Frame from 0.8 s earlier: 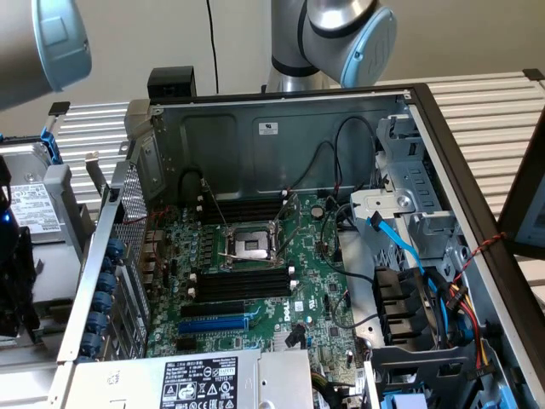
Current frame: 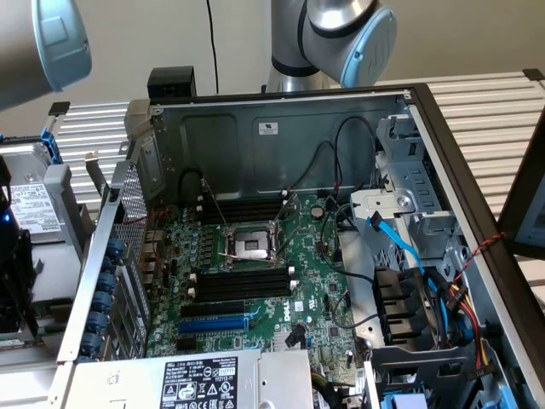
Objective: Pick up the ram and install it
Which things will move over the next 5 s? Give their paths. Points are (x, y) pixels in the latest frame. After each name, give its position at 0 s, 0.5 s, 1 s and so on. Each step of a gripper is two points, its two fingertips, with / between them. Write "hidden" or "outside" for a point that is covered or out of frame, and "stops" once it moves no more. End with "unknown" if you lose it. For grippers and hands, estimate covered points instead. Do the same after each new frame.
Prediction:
green RAM stick: (16, 339) (16, 339) (16, 339) (14, 335) (12, 330) (9, 323) (4, 308) (2, 291) (0, 272) (0, 251) (0, 234)
black robot gripper: (33, 338)/(35, 334) (33, 338)/(35, 334) (33, 338)/(35, 334) (31, 334)/(33, 329) (28, 329)/(30, 325) (25, 322)/(26, 318) (17, 308)/(19, 304) (8, 291)/(9, 286) (0, 276)/(2, 272) outside outside

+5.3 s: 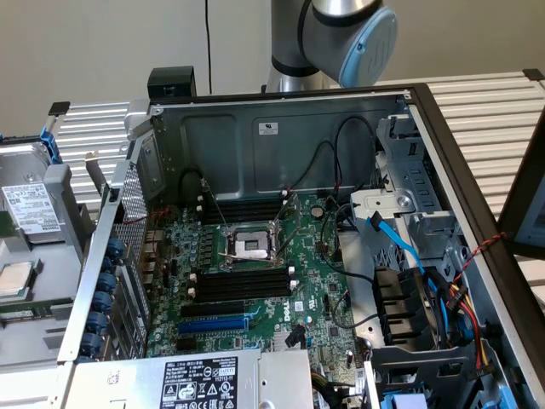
green RAM stick: (0, 225) hidden hidden hidden hidden hidden (0, 154) (6, 154) (15, 153) (25, 152) (34, 151)

